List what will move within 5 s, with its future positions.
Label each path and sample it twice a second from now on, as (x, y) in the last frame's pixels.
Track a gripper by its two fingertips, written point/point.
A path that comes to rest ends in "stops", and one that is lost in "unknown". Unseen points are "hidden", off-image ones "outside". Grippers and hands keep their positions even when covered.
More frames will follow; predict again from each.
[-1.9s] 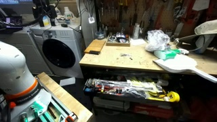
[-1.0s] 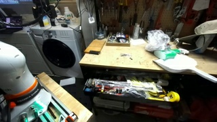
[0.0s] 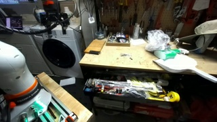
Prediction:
gripper: (65, 34)/(51, 34) (85, 44)/(70, 44) (96, 55)/(82, 53) (96, 56)/(82, 54) (97, 69)/(84, 66) (102, 79)/(89, 75) (103, 78)/(90, 74) (106, 81)/(94, 77) (107, 85)/(96, 82) (109, 88)/(99, 85) (106, 88)/(101, 86)

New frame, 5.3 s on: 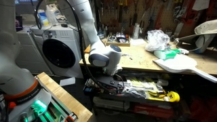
gripper: (105, 88)/(102, 87) (106, 85)/(103, 84) (115, 81)/(112, 78) (119, 80)/(116, 78) (131, 80)/(128, 77) (143, 80)/(141, 76) (148, 86)/(147, 82) (149, 84)/(148, 81) (157, 89)/(157, 86) (165, 92)/(165, 89) (168, 96)/(168, 92)

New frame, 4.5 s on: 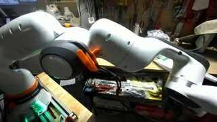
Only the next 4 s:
gripper: (166, 92)/(166, 89) (168, 96)/(168, 92) (166, 93)/(166, 90) (164, 92)/(165, 89) (167, 96)/(168, 86) (176, 99)/(172, 85) (172, 91)/(164, 79) (185, 91)/(172, 81) (185, 97)/(169, 86)

